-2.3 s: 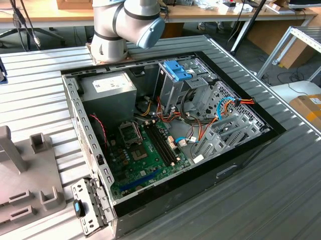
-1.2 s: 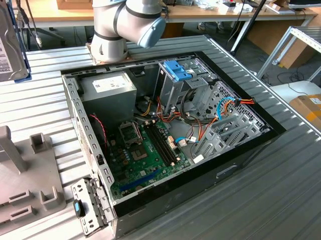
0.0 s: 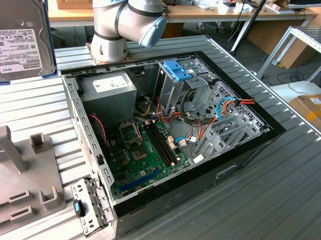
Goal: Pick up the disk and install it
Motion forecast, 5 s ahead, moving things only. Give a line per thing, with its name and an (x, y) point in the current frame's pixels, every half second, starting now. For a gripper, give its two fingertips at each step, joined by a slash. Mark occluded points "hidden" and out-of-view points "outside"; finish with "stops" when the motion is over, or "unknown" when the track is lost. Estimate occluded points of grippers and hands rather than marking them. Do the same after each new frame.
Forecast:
hard disk in blue caddy: (19, 36) (42, 35) (60, 34) (69, 33) (81, 31) (86, 30) (94, 29) (101, 28) (105, 28) (106, 28) (107, 29)
gripper: outside (23, 3)/(27, 12) (38, 3)/(42, 12) (49, 3)/(54, 11) (61, 2)/(66, 11) (68, 2)/(73, 11) (78, 2)/(85, 10) (86, 2)/(93, 10) (89, 2)/(96, 10) (89, 2)/(96, 10) (92, 2)/(99, 10)

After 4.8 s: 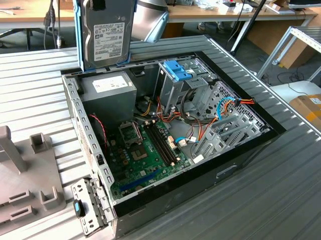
hard disk in blue caddy: (106, 28) (109, 29) (112, 31) (115, 32) (117, 36) (119, 39) (121, 43) (124, 46) (127, 47) (135, 46) (145, 44)
gripper: (90, 2)/(97, 10) (95, 2)/(102, 10) (97, 2)/(104, 10) (99, 5)/(107, 13) (102, 9)/(110, 17) (105, 12)/(113, 20) (107, 16)/(116, 24) (110, 19)/(119, 28) (111, 19)/(120, 28) (120, 19)/(129, 27) (132, 18)/(141, 26)

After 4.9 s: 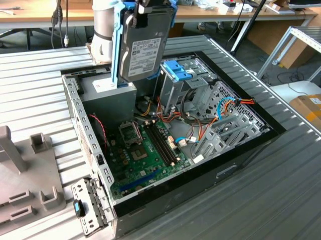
hard disk in blue caddy: (142, 44) (153, 43) (160, 43) (161, 43) (163, 43) (167, 45) (170, 47) (173, 51) (176, 54) (179, 57) (181, 59)
gripper: (128, 18)/(137, 27) (143, 17)/(152, 26) (151, 17)/(160, 25) (152, 17)/(161, 25) (153, 17)/(162, 26) (156, 20)/(166, 28) (162, 24)/(171, 32) (168, 30)/(178, 39) (169, 32)/(180, 41) stops

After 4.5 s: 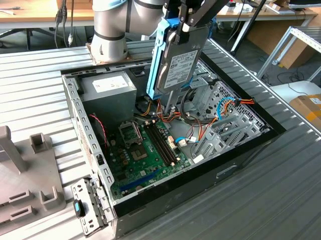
hard disk in blue caddy: (179, 57) (181, 59) (183, 62) (184, 63) (186, 65) (187, 66) (189, 68) (192, 71) (194, 73) (196, 75) (201, 77)
gripper: (170, 33)/(180, 42) (171, 34)/(181, 43) (174, 37)/(185, 46) (177, 40)/(188, 49) (179, 41)/(189, 51) (179, 41)/(190, 51) (181, 43)/(192, 53) (188, 49)/(199, 60) (189, 50)/(200, 61) (189, 50)/(200, 61) (192, 50)/(202, 61)

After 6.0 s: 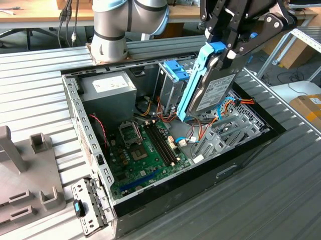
hard disk in blue caddy: (215, 80) (223, 81) (231, 82) (239, 83) (244, 84) (246, 85) (244, 89) (246, 90) (248, 91) (249, 93) (249, 95)
gripper: (210, 55)/(222, 66) (220, 62)/(232, 73) (226, 61)/(238, 73) (239, 59)/(250, 70) (247, 58)/(259, 68) (249, 61)/(261, 71) (247, 65)/(258, 75) (248, 65)/(259, 75) (253, 67)/(264, 76) (252, 70)/(263, 80) (252, 71)/(262, 81)

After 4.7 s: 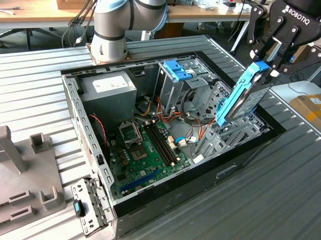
hard disk in blue caddy: (249, 94) (248, 95) (247, 97) (246, 99) (245, 100) (245, 101) (243, 103) (241, 106) (239, 109) (238, 111) (236, 114)
gripper: (252, 71)/(263, 80) (251, 73)/(261, 82) (250, 75)/(260, 85) (248, 78)/(258, 87) (248, 78)/(258, 88) (248, 79)/(257, 89) (246, 81)/(256, 91) (244, 85)/(253, 95) (242, 88)/(251, 98) (240, 91)/(249, 100) (237, 95)/(246, 105)

